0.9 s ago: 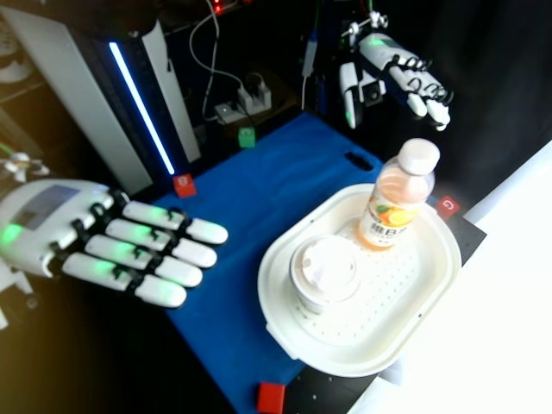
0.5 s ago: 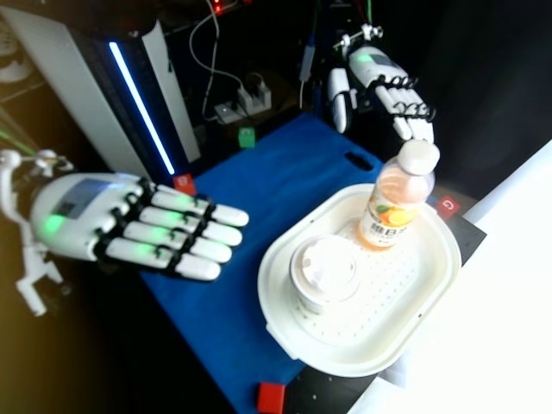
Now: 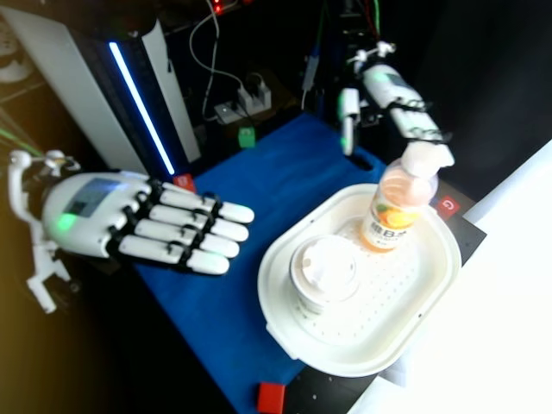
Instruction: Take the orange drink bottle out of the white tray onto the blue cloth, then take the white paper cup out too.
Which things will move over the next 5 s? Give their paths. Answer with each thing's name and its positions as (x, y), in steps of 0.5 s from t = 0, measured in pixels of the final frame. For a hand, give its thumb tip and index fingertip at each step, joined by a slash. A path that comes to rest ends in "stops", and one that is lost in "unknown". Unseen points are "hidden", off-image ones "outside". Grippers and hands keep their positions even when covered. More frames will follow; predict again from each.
orange drink bottle: (398, 198) (401, 199) (402, 199) (403, 199) (385, 189) (355, 146) (310, 118) (299, 156) (306, 165) stops
left robot hand: (184, 217)/(253, 216) (188, 218)/(256, 216) (190, 218)/(257, 215) (191, 219)/(258, 218) (191, 220)/(258, 218) (188, 222)/(255, 221) (186, 227)/(252, 228) (186, 228)/(253, 229) (196, 229)/(263, 230) (245, 236)/(320, 230) (290, 244)/(372, 237)
right robot hand: (348, 154)/(424, 164) (368, 176)/(475, 193) (363, 196)/(477, 215) (366, 201)/(464, 197) (349, 190)/(445, 193) (322, 153)/(410, 160) (294, 120)/(335, 138) (282, 141)/(338, 170) (290, 132)/(354, 165) (304, 121)/(367, 143) (316, 111)/(378, 125)

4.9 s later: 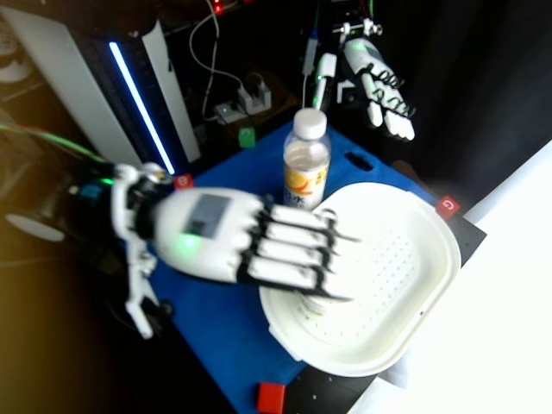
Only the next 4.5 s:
white paper cup with lid: (326, 273) (328, 278) (331, 284) (309, 294) (297, 248) (240, 201) (217, 206) (216, 212) stops
white plastic tray: (360, 279) (360, 282) (360, 284) (342, 292) (338, 289) stops
left robot hand: (285, 241)/(366, 231) (310, 252)/(396, 258) (317, 258)/(399, 272) (295, 269)/(373, 288) (281, 216)/(363, 205) (221, 170)/(291, 152) (196, 182)/(261, 173) (198, 186)/(267, 172) (176, 151)/(248, 122) (137, 153)/(224, 128)
right robot hand: (316, 111)/(378, 125) (318, 111)/(379, 122) (319, 110)/(379, 120) (319, 111)/(379, 122) (320, 112)/(379, 124) (321, 113)/(379, 126) (326, 114)/(386, 125) (326, 114)/(388, 123) (325, 113)/(388, 122) (329, 107)/(393, 111)

